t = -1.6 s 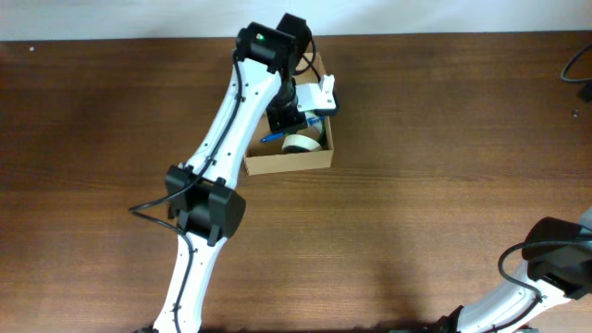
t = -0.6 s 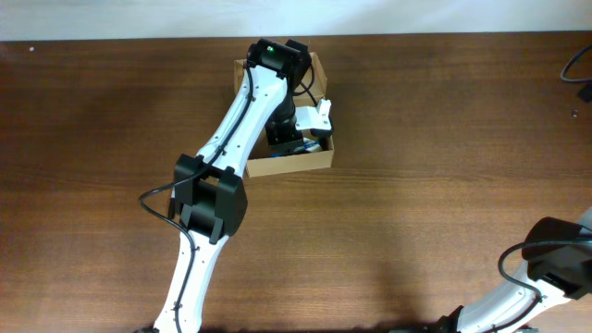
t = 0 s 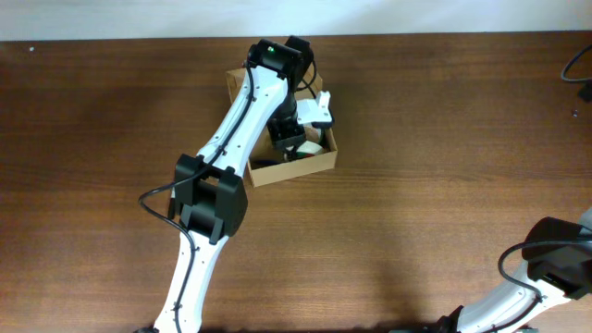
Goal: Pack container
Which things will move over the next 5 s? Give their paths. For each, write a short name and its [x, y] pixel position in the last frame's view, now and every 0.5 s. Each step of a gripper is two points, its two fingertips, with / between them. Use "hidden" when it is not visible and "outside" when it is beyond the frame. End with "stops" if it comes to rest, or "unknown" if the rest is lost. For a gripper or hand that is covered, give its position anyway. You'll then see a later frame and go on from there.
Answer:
black-capped marker: [175, 194] [175, 194] [175, 194] [174, 194] [172, 194] [163, 170] [169, 111] [241, 101] [287, 139] [286, 150] [285, 151]
robot's left gripper: [287, 133]/[293, 150] [193, 66]/[223, 94] [153, 153]/[178, 161] [161, 181]/[182, 185] [168, 188]/[187, 192] [174, 189]/[175, 189] [145, 68]/[145, 68] [280, 91]/[280, 91] [291, 141]/[291, 142] [292, 146]/[293, 146] [295, 148]/[295, 149]

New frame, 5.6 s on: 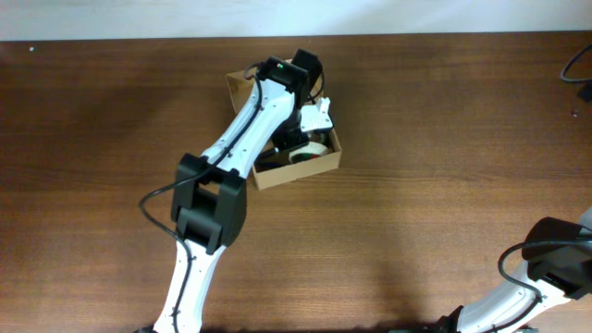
blue pen: [282, 163] [286, 166] [288, 167] [288, 167] [288, 167] [288, 167] [285, 167] [277, 167] [269, 167] stops
black-capped marker: [282, 149] [283, 152] [284, 154] [284, 154] [284, 154] [284, 154] [281, 153] [275, 152] [268, 151] stops
green tape roll: hidden [310, 132] [310, 132] [310, 132] [310, 132] [310, 132] [308, 133] [303, 136] [299, 138] stops
white tape roll: [308, 154] [313, 154] [314, 154] [314, 154] [314, 154] [314, 154] [311, 155] [303, 157] [295, 159] [290, 160] [290, 160]
robot's left gripper: [288, 145]/[289, 146] [287, 145]/[289, 151] [284, 124]/[296, 145] [224, 56]/[242, 70] [75, 55]/[76, 55] [175, 99]/[177, 99] [215, 111]/[220, 111] [224, 102]/[228, 102] [226, 92]/[231, 92] [219, 96]/[224, 96] [215, 86]/[217, 85]
robot's right gripper: outside outside outside outside outside [504, 91]/[504, 91] [395, 123]/[395, 123] [365, 127]/[365, 127] [328, 146]/[328, 146] [346, 134]/[346, 134] [364, 91]/[364, 91]

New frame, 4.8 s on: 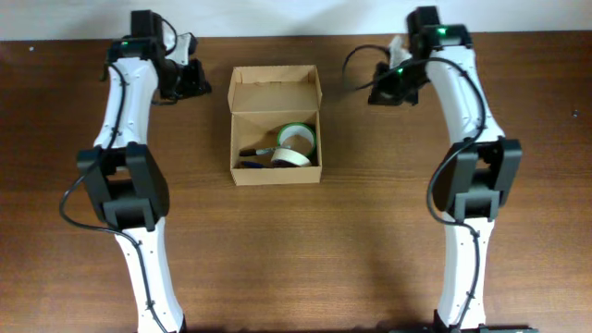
cardboard box with lid: [276, 126] [276, 126] [276, 125] [277, 124] [277, 122] [276, 118] [275, 117] [273, 135] [272, 146] stops
robot's left gripper: [208, 88]/[212, 87] [227, 95]/[227, 94] [236, 89]/[237, 88] [236, 93]/[237, 91] [242, 93]/[243, 91] [245, 92]/[246, 91] [243, 74]/[243, 74] [244, 72]/[245, 72] [242, 83]/[242, 83] [195, 52]/[195, 52] [204, 111]/[206, 111]
robot's right gripper: [369, 100]/[369, 100] [347, 95]/[347, 95] [311, 109]/[311, 109] [308, 107]/[308, 107] [308, 107]/[308, 107] [306, 107]/[306, 107] [304, 93]/[304, 93] [300, 87]/[300, 87] [304, 101]/[304, 101] [326, 86]/[326, 86] [338, 118]/[338, 118]

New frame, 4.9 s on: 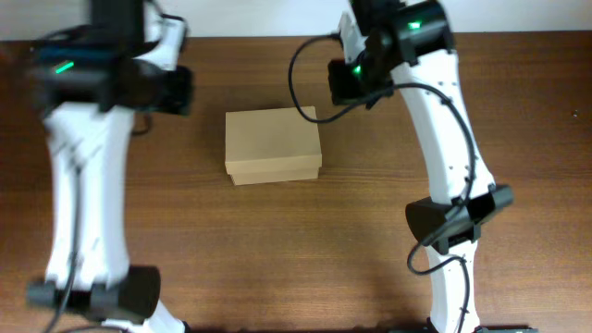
robot's left gripper: [186, 94]/[189, 95] [228, 137]/[231, 138] [234, 149]/[237, 149] [235, 154]/[239, 154] [157, 77]/[172, 77] [87, 80]/[106, 77] [6, 19]/[69, 14] [5, 29]/[79, 23] stops
robot's right gripper: [337, 104]/[337, 104] [328, 135]/[328, 135] [313, 156]/[313, 156] [314, 160]/[314, 160] [392, 81]/[392, 81] [471, 63]/[471, 63] [547, 31]/[581, 42] [517, 22]/[582, 44] [517, 22]/[582, 44] [537, 56]/outside [478, 169]/[535, 185]

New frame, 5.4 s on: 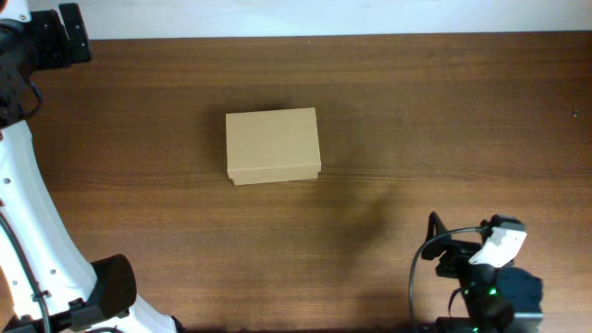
robot's left gripper: [5, 29]/[79, 23] [5, 30]/[79, 23] [5, 29]/[79, 23] [7, 33]/[81, 27] [102, 151]/[170, 158] [151, 177]/[210, 194] [166, 191]/[220, 206] [171, 200]/[221, 212] stops
robot's right gripper: [432, 214]/[479, 221] [415, 227]/[458, 234] stops

